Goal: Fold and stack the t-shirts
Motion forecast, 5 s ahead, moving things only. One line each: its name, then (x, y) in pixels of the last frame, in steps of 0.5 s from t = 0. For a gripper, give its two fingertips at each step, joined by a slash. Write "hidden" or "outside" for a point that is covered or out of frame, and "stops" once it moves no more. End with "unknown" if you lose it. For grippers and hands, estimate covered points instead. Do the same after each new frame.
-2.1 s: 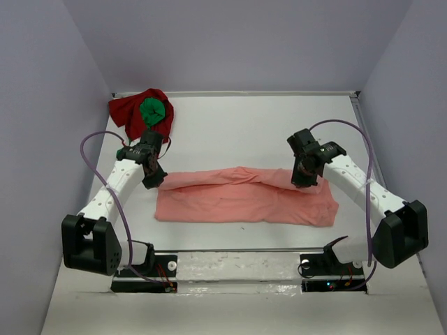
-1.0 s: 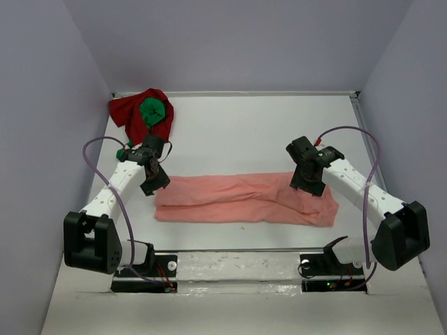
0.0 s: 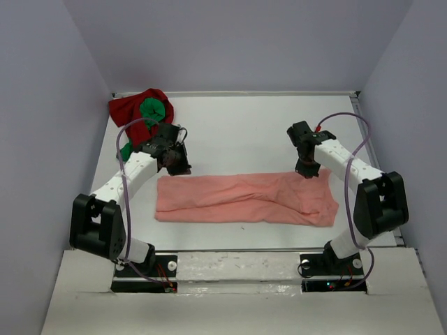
pink t-shirt: (248, 200) (248, 200) (247, 193) (239, 180) (237, 177) (237, 175) (237, 174) (237, 174) (238, 170) (242, 164) (244, 166)
robot's left gripper: (189, 172)/(189, 172) (195, 176)/(195, 176) (194, 175)/(194, 175) (195, 174)/(195, 174) (198, 175)/(198, 175) (210, 173)/(210, 173) (213, 179)/(213, 179) (219, 187)/(219, 187) (217, 196)/(217, 196) (227, 207)/(227, 207) (243, 205)/(243, 205)
robot's right gripper: (308, 177)/(308, 177) (301, 193)/(301, 193) (296, 185)/(296, 185) (287, 154)/(287, 154) (285, 143)/(285, 143) (291, 134)/(291, 134) (299, 159)/(299, 159) (293, 157)/(293, 157) (290, 146)/(290, 146) (282, 131)/(282, 131) (276, 125)/(276, 125)

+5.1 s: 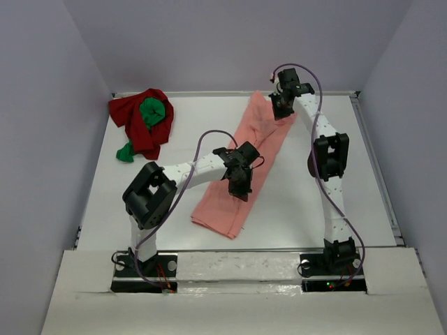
robot's left gripper: (246, 200)/(246, 200) (248, 175)/(248, 175) (241, 164)/(241, 164) (242, 175)/(242, 175) (240, 184)/(240, 184) (238, 198)/(238, 198) (250, 209)/(250, 209) (256, 212)/(256, 212) (245, 199)/(245, 199) (222, 198)/(222, 198) (208, 210)/(213, 209)
robot's right gripper: (275, 120)/(275, 120) (274, 124)/(274, 124) (278, 133)/(278, 133) (278, 144)/(278, 144) (275, 144)/(275, 144) (269, 134)/(269, 134) (265, 135)/(265, 135) (273, 148)/(274, 148) (273, 133)/(277, 133) (268, 181)/(273, 180) (269, 216)/(276, 217)

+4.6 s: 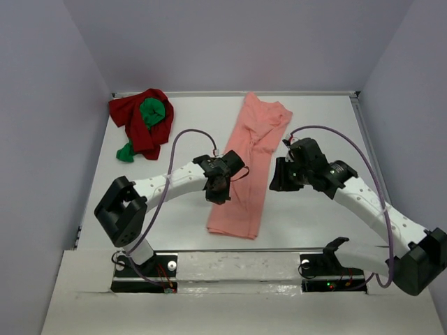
pink t-shirt: (249, 166) (249, 166) (249, 166) (249, 166) (249, 166) (249, 166) (249, 166) (249, 166) (252, 168) (253, 168) (255, 158)
robot's left gripper: (221, 203)/(221, 203) (205, 207)/(212, 206) (203, 211)/(215, 209) (204, 219)/(215, 217) (206, 219)/(217, 217) (210, 229)/(221, 227) (214, 228)/(219, 227) (214, 226)/(214, 226) (219, 230)/(219, 230) (222, 218)/(222, 218) (231, 176)/(231, 176)
robot's right gripper: (268, 188)/(273, 187) (268, 220)/(276, 221) (258, 230)/(266, 230) (251, 235)/(259, 234) (250, 233)/(258, 233) (248, 232)/(256, 232) (250, 232)/(255, 232) (257, 230)/(257, 230) (259, 233)/(259, 233) (267, 227)/(267, 227) (283, 183)/(283, 183)

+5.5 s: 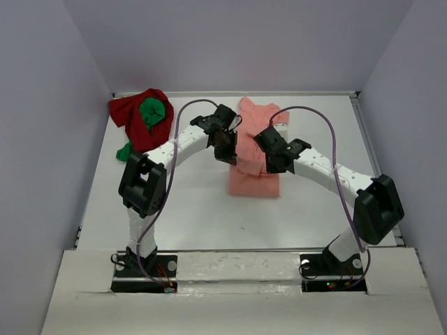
robot's left gripper: (236, 164)/(236, 164) (236, 156)/(236, 156) (240, 152)/(240, 152) (238, 148)/(238, 148) (232, 147)/(240, 148) (220, 136)/(231, 137) (226, 145)/(226, 145) (235, 154)/(235, 154) (244, 163)/(244, 163) (244, 168)/(244, 168) (245, 172)/(245, 172)
robot's right gripper: (277, 167)/(277, 167) (278, 162)/(278, 162) (277, 161)/(277, 161) (276, 158)/(276, 158) (277, 155)/(277, 155) (274, 136)/(284, 135) (280, 143)/(280, 143) (277, 159)/(277, 159) (273, 163)/(273, 163) (268, 157)/(268, 157) (267, 140)/(267, 140)

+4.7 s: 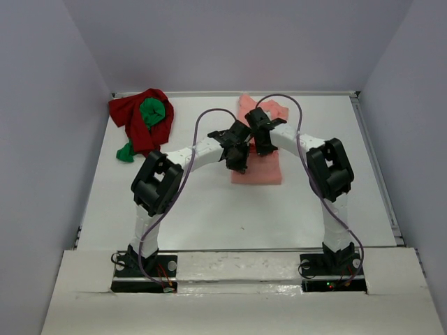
pink t-shirt: (258, 142) (258, 139) (258, 136) (258, 134) (258, 134) (258, 134) (258, 134) (257, 135) (255, 146) (254, 163) (253, 174)
robot's left gripper: (244, 172)/(244, 172) (245, 173)/(245, 173) (245, 175)/(245, 175) (242, 168)/(242, 168) (215, 156)/(227, 157) (233, 145)/(233, 145) (246, 146)/(246, 146) (244, 151)/(244, 151) (244, 163)/(244, 163) (242, 195)/(242, 195) (232, 186)/(235, 186)
robot's right gripper: (267, 152)/(267, 152) (270, 132)/(270, 132) (276, 129)/(276, 129) (287, 105)/(287, 105) (278, 159)/(286, 159) (275, 143)/(275, 143) (269, 141)/(269, 141) (269, 150)/(269, 150) (269, 165)/(269, 165) (272, 190)/(272, 190) (271, 194)/(271, 194)

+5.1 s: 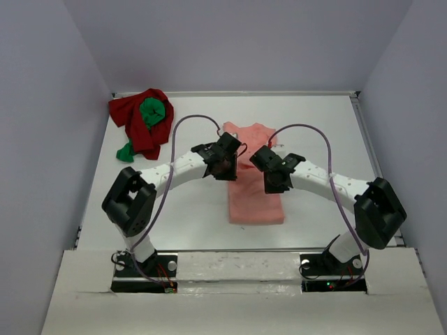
robot's left gripper: (229, 178)/(234, 179) (220, 190)/(238, 192) (221, 215)/(235, 214) (223, 218)/(236, 217) (223, 200)/(235, 200) (235, 202)/(235, 202) (242, 213)/(242, 213) (237, 219)/(237, 219) (232, 224)/(232, 224) (233, 225)/(233, 225) (223, 216)/(227, 216)
robot's right gripper: (274, 191)/(274, 191) (266, 197)/(284, 197) (265, 219)/(280, 221) (268, 218)/(284, 222) (275, 214)/(275, 214) (273, 217)/(273, 217) (273, 222)/(273, 222) (271, 222)/(271, 222) (275, 222)/(275, 222) (278, 222)/(278, 222) (273, 216)/(289, 219)

